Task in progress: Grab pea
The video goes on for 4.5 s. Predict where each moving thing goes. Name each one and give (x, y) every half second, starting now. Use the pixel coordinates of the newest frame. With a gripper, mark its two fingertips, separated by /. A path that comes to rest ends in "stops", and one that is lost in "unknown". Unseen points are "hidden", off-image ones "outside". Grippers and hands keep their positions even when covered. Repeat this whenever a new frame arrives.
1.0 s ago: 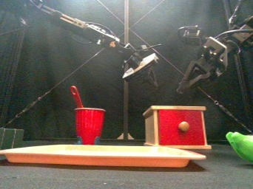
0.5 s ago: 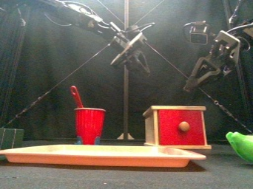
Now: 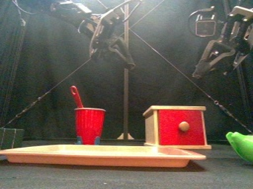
left gripper: (132, 68)/(111, 66) (113, 56)/(92, 63) (93, 40)/(78, 58) (91, 41)/(68, 60) (90, 41)/(67, 60) (89, 40)/(67, 59) (88, 41)/(66, 60) (88, 42)/(65, 61) stops
right gripper: (195, 77)/(199, 77) (203, 81)/(207, 82) (211, 82)/(215, 83) (225, 74)/(230, 74) (230, 84)/(240, 84) (235, 94)/(250, 93) (243, 108)/(252, 107) (250, 126)/(252, 124) outside outside

